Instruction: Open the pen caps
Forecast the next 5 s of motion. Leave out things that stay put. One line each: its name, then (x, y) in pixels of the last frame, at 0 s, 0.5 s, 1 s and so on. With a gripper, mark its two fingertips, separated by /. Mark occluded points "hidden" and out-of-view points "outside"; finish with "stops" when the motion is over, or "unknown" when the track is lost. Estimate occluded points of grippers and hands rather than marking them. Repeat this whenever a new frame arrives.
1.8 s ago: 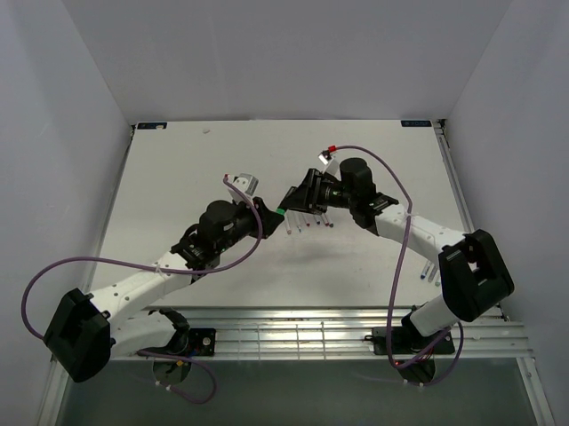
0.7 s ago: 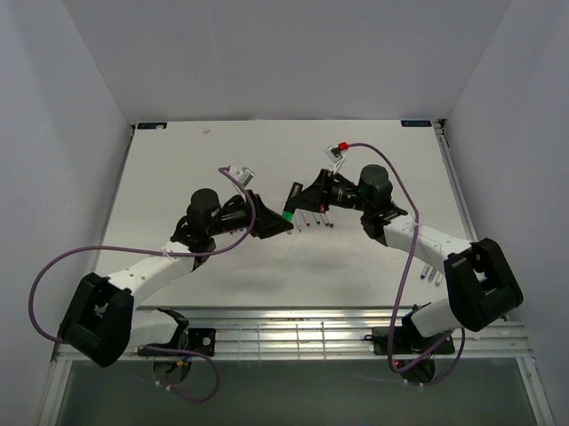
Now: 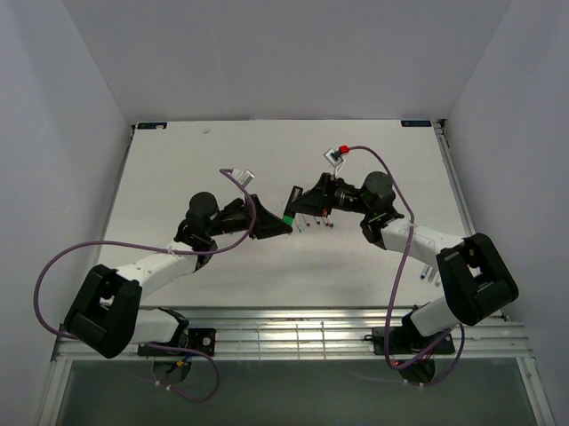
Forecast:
black highlighter with green tip: (293, 203) (293, 204) (287, 204) (311, 169) (308, 197) (301, 204) (298, 203) stops
wide green highlighter cap: (287, 220) (286, 222) (278, 220) (298, 183) (298, 213) (292, 222) (291, 220) (290, 219) (287, 218) stops
robot's left gripper: (292, 227)/(293, 228) (291, 229)/(291, 230) (281, 228)/(281, 229) (278, 243)/(280, 247) (286, 213)/(293, 217) (291, 216)/(294, 218) (294, 217)/(296, 219) (295, 220)/(295, 220) (292, 219)/(292, 219) stops
robot's right gripper: (286, 206)/(286, 206) (287, 206)/(287, 206) (283, 204)/(283, 203) (306, 168)/(307, 168) (301, 199)/(302, 199) (295, 206)/(295, 205) (292, 203)/(293, 203) (290, 203)/(290, 203) (289, 199)/(289, 199) (288, 198)/(288, 198) (293, 200)/(294, 199)

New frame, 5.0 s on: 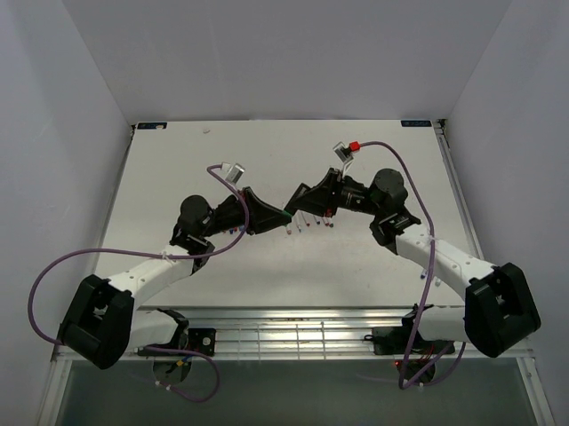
black highlighter with green tip: (295, 201) (297, 205) (324, 181) (337, 148) (353, 188) (348, 204) (340, 209) (335, 212) stops
wide green highlighter cap: (285, 217) (286, 220) (283, 224) hidden hidden hidden hidden hidden hidden (206, 226) hidden
robot's left gripper: (290, 218)/(290, 219) (290, 223)/(290, 224) (284, 236)/(284, 236) (273, 213)/(274, 213) (207, 225)/(209, 224) (195, 237)/(197, 236) (206, 222)/(207, 221) (208, 220)/(212, 217) (203, 227)/(217, 218) (192, 233)/(211, 215) (203, 229)/(222, 212)
robot's right gripper: (292, 199)/(293, 198) (295, 204)/(296, 203) (329, 166)/(330, 165) (332, 148)/(334, 148) (349, 189)/(352, 189) (345, 202)/(348, 202) (338, 211)/(340, 211) (328, 211)/(339, 211) (342, 183)/(359, 184) (380, 213)/(398, 218) (418, 227)/(434, 236)

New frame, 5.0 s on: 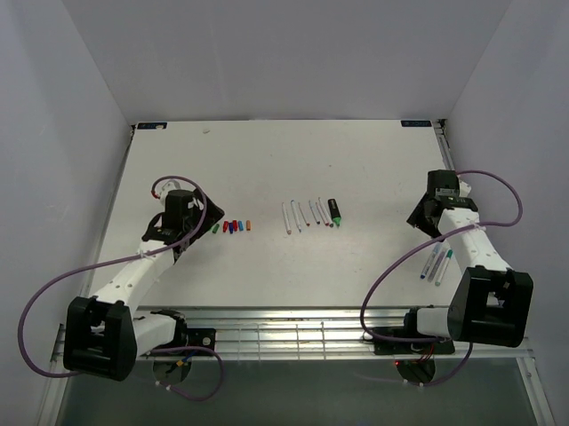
white pen with blue end: (430, 261) (430, 261) (430, 261) (430, 261) (430, 261) (428, 258) (405, 232) (350, 221) (313, 233) (302, 235) (297, 233)
translucent light blue pen cap: (437, 248) hidden hidden hidden hidden hidden hidden (326, 201) (303, 215) hidden hidden
robot's left gripper: (202, 229)/(221, 212) (218, 228)/(237, 213) (225, 224)/(244, 210) (227, 222)/(245, 209) (227, 222)/(245, 209) (227, 222)/(245, 209) (223, 220)/(243, 209) (259, 209)/(275, 200) (292, 214)/(304, 209) (294, 211)/(302, 207) (294, 211)/(297, 210)
robot's right gripper: (416, 226)/(432, 236) (427, 241)/(439, 249) (419, 242)/(429, 249) (421, 246)/(432, 253) (426, 249)/(436, 257) (426, 254)/(430, 257) (410, 238)/(411, 239) (351, 207)/(351, 207) (307, 227)/(307, 227) (296, 228)/(297, 228) (292, 227)/(293, 227)

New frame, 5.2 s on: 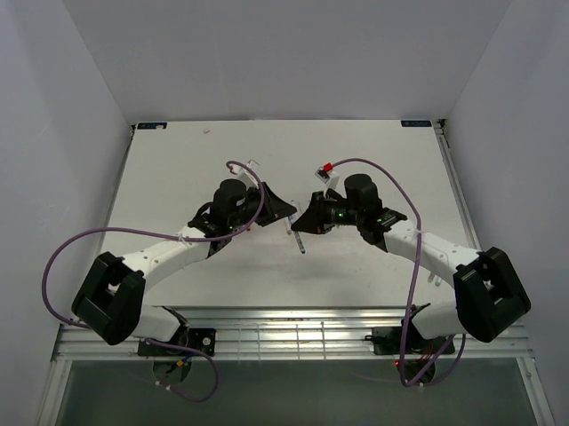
white pen with blue end: (294, 232) (298, 233) (293, 228) (294, 224) (291, 224) hidden (278, 218) (272, 214) hidden (347, 211) (359, 210)
translucent light blue pen cap: hidden hidden hidden hidden (279, 209) hidden (266, 203) (245, 182) (206, 137) (197, 195) hidden
robot's left gripper: (294, 211)/(296, 210) (295, 212)/(297, 211) (287, 208)/(289, 206) (283, 200)/(285, 199) (273, 204)/(275, 203) (266, 201)/(268, 200) (267, 196)/(268, 195) (249, 193)/(251, 192) (200, 126)/(201, 124) (193, 185)/(195, 183) (193, 222)/(195, 221)
robot's right gripper: (291, 227)/(292, 226) (289, 227)/(289, 227) (289, 221)/(290, 220) (283, 218)/(284, 217) (274, 221)/(275, 220) (271, 217)/(272, 216) (267, 216)/(268, 215) (252, 214)/(254, 213) (286, 273)/(287, 272) (335, 208)/(337, 208) (354, 210)/(355, 210)

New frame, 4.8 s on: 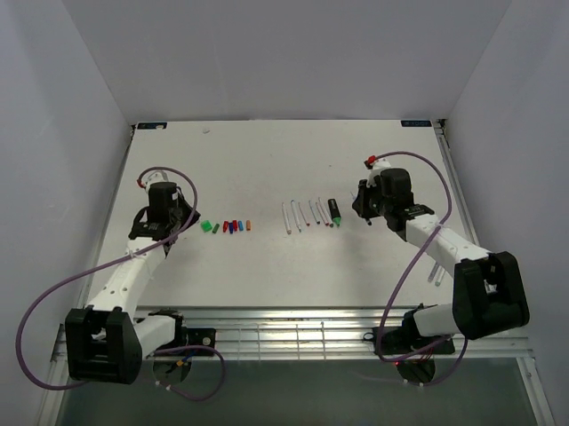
white pen with blue end: (361, 209) (358, 212) (354, 212) (350, 207) (345, 210) stops
robot's left gripper: (193, 214)/(195, 212) (196, 229)/(198, 228) (196, 232)/(198, 231) (196, 230)/(198, 228) (193, 230)/(201, 224) (191, 231)/(202, 222) (188, 229)/(201, 218) (203, 210)/(219, 199) (232, 209)/(249, 201) (242, 212)/(259, 204) (243, 212)/(260, 204)
robot's right gripper: (353, 205)/(355, 205) (350, 213)/(352, 213) (345, 214)/(347, 214) (342, 206)/(343, 206) (340, 203)/(344, 203) (339, 203)/(345, 203) (351, 189)/(360, 189) (415, 214)/(427, 221) (423, 237)/(434, 244) (434, 247)/(444, 255) (430, 254)/(440, 262)

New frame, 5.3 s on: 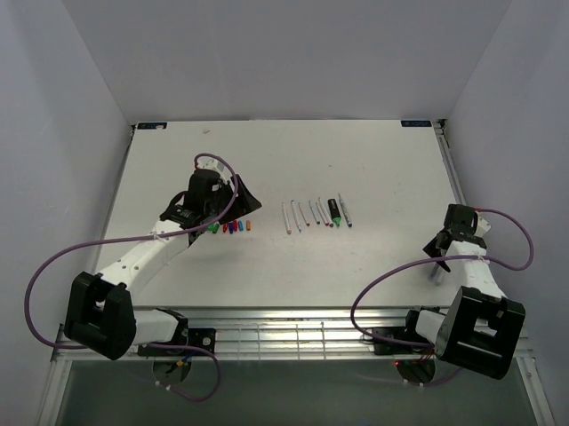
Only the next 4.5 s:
pale purple pen: (437, 265) (435, 263) (426, 253) (385, 230) (321, 224) (303, 228) (300, 226) (301, 225) (309, 226) (317, 228)
translucent pale purple pen cap: hidden hidden hidden hidden (315, 209) (296, 213) (294, 211) (289, 204) (273, 186) (257, 168)
robot's left gripper: (243, 212)/(260, 204) (242, 211)/(260, 204) (242, 211)/(260, 203) (245, 206)/(263, 199) (285, 208)/(298, 202) (297, 209)/(309, 203) (301, 206)/(305, 204) (303, 206)/(305, 205) (294, 202)/(297, 201) (258, 161)/(260, 159)
robot's right gripper: (433, 256)/(442, 264) (433, 262)/(439, 267) (433, 257)/(434, 258) (382, 218)/(384, 218) (314, 224)/(315, 224) (297, 228)/(298, 227) (296, 223)/(297, 223) (291, 226)/(295, 224) (287, 221)/(288, 221) (309, 228)/(310, 227)

